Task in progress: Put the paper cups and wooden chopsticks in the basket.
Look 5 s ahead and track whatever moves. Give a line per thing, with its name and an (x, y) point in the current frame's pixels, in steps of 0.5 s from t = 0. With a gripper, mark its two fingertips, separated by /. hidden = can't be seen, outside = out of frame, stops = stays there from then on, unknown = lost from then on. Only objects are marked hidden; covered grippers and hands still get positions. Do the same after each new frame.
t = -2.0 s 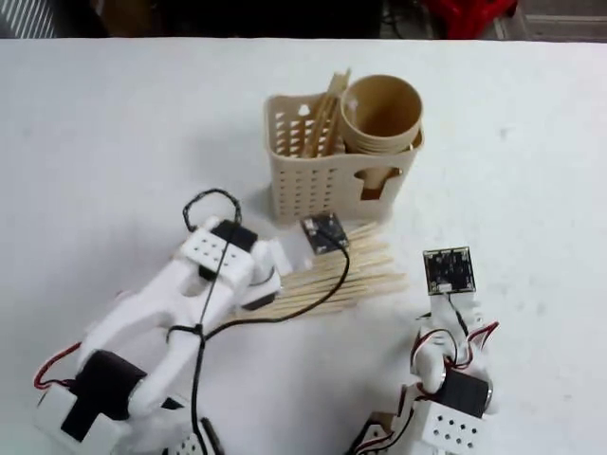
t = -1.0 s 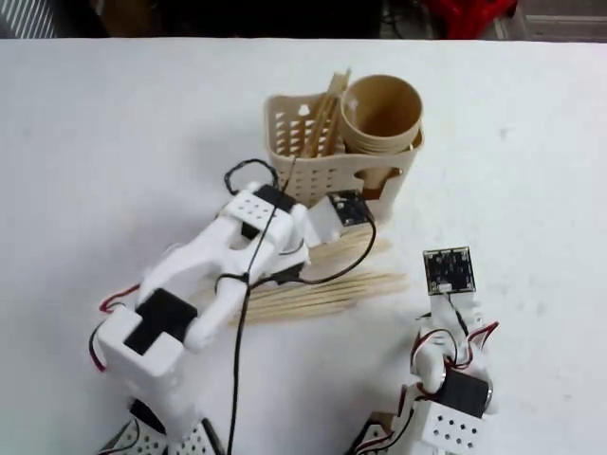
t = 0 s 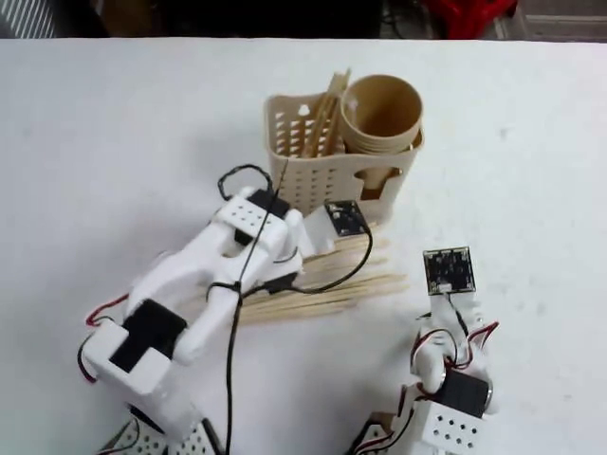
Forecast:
wooden chopstick: (308, 289) (308, 286) (308, 286) (303, 287) (302, 287) (301, 287) (297, 274) (298, 211) (312, 117) (322, 95) (317, 122)
wooden chopstick: (313, 287) (309, 283) (309, 283) (304, 284) (303, 284) (303, 284) (299, 273) (299, 211) (307, 134) (333, 167) (360, 251)
left gripper: (279, 272)/(284, 289) (281, 260)/(285, 278) (289, 271)/(293, 288) (292, 272)/(296, 291) (292, 274)/(295, 292) (291, 278)/(294, 291) (289, 272)/(290, 279) (288, 216)/(291, 221) (306, 117)/(314, 121) (316, 53)/(330, 53) (298, 62)/(321, 60)

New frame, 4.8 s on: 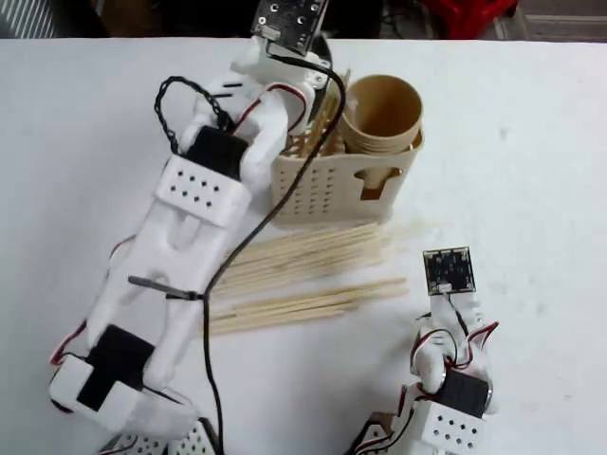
wooden chopstick: (318, 118) (317, 127) stops
wooden chopstick: (305, 272) (305, 272) (305, 272) (305, 273) (305, 273) (307, 250) (321, 179) (316, 157) (311, 135) (310, 126) (311, 125)
wooden chopstick: (362, 240) (356, 268) (353, 279) (355, 278) (367, 275) (375, 273) stops
left gripper: (299, 45)/(322, 40) (296, 86)/(319, 90) (320, 192)/(333, 210) (311, 263)/(316, 282) (308, 269)/(311, 281) (309, 246)/(312, 252) (318, 173)/(325, 179) (306, 141)/(319, 148) (293, 109)/(313, 117) (285, 160)/(301, 173) (280, 264)/(286, 287)

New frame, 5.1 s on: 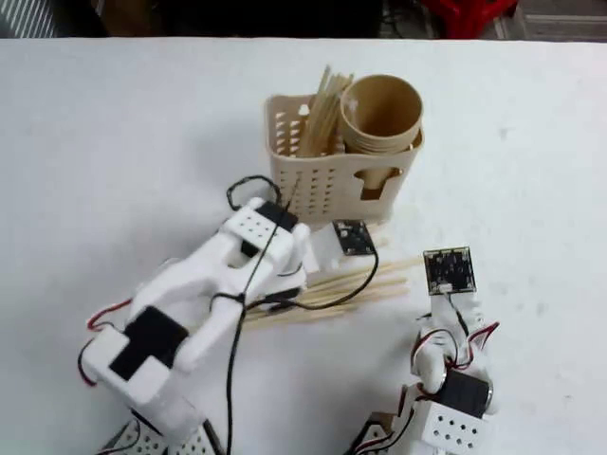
wooden chopstick: (320, 294) (319, 279) (316, 245) (316, 163) (299, 75) (293, 53) (296, 73) (294, 96) (293, 119) (292, 128) (292, 128)
wooden chopstick: (375, 273) (383, 292) (389, 303) stops
left gripper: (279, 285)/(283, 310) (285, 285)/(287, 296) (289, 255)/(292, 263) (292, 181)/(297, 188) (285, 89)/(296, 92) (285, 60)/(300, 64) (290, 108)/(304, 116) (293, 178)/(303, 191) (296, 249)/(302, 267) (333, 281)/(336, 301) (349, 287)/(351, 301)
right gripper: (427, 317)/(437, 316) (427, 317)/(437, 316) (427, 317)/(437, 316) (427, 317)/(437, 316) (427, 317)/(437, 316) (427, 317)/(437, 316) (432, 318)/(443, 318) (441, 322)/(452, 321) (451, 325)/(461, 325) (472, 336)/(483, 336) (485, 342)/(495, 343)

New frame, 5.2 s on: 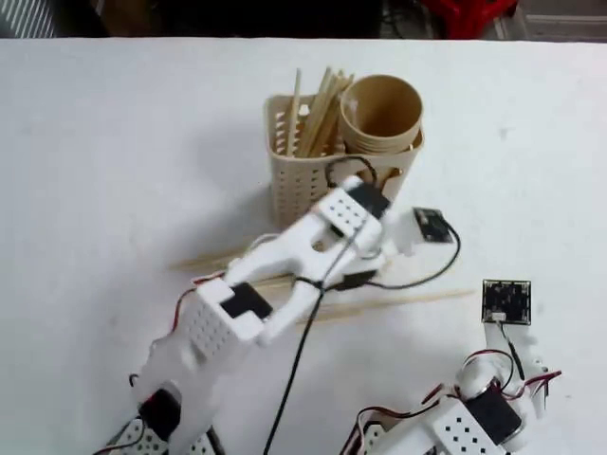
wooden chopstick: (285, 303) (261, 270) (280, 199) (299, 128) (318, 57) (318, 82) (318, 106) hidden (323, 130) stops
left gripper: (344, 290)/(346, 299) (314, 253)/(316, 260) (322, 169)/(329, 174) (330, 86)/(342, 88) (339, 2)/(356, 2) (324, 16)/(343, 15) (309, 31)/(329, 27) (306, 87)/(325, 93) (293, 236)/(301, 257) (275, 311)/(278, 333) (273, 323)/(276, 335)
right gripper: (485, 342)/(495, 343) (475, 337)/(486, 337) (459, 331)/(469, 331) (442, 325)/(453, 324) (426, 319)/(436, 317) stops

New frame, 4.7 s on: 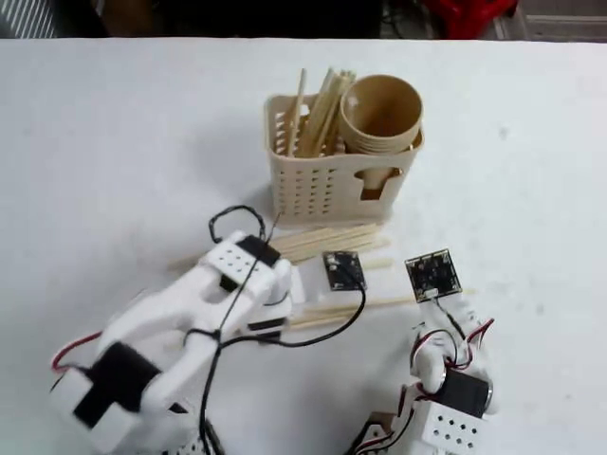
wooden chopstick: (260, 332) (259, 325) (260, 285) (279, 216) (307, 113) (322, 81) (322, 98) (319, 116) (316, 131) stops
left gripper: (271, 315)/(274, 337) (273, 318)/(275, 327) (272, 277)/(274, 284) (290, 201)/(295, 207) (314, 94)/(323, 97) (326, 52)/(342, 53) (314, 103)/(332, 108) (293, 187)/(306, 198) (278, 254)/(287, 271) (276, 263)/(281, 283) (280, 267)/(283, 280)

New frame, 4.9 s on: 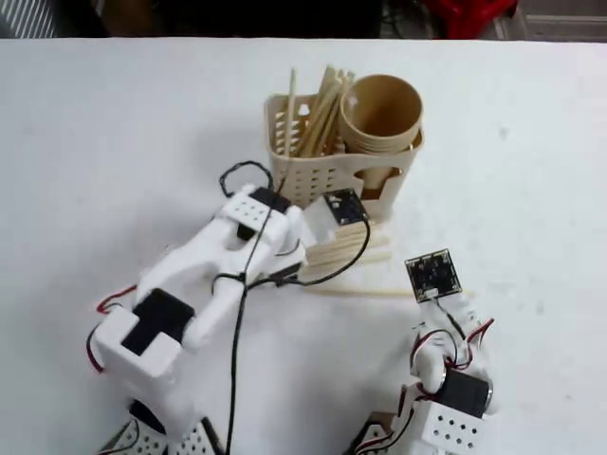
wooden chopstick: (304, 264) (303, 261) (301, 258) (302, 221) (308, 150) (312, 143) (316, 135) (320, 129) stops
wooden chopstick: (389, 293) (389, 293) (389, 293) (389, 293) (389, 293) (389, 293) (389, 293) (389, 293) (388, 293) (382, 281) (367, 246)
left gripper: (280, 267)/(284, 281) (279, 265)/(283, 276) (279, 263)/(282, 271) (284, 231)/(288, 237) (296, 176)/(302, 182) (308, 202)/(314, 213) (320, 228)/(325, 243) (332, 257)/(336, 277) (340, 282)/(342, 298) (339, 283)/(341, 293) (328, 259)/(330, 265)
right gripper: (426, 319)/(436, 317) (426, 319)/(436, 317) (426, 319)/(436, 317) (426, 319)/(436, 317) (429, 321)/(439, 318) (443, 326)/(454, 324) (458, 331)/(468, 330) (469, 336)/(480, 335) stops

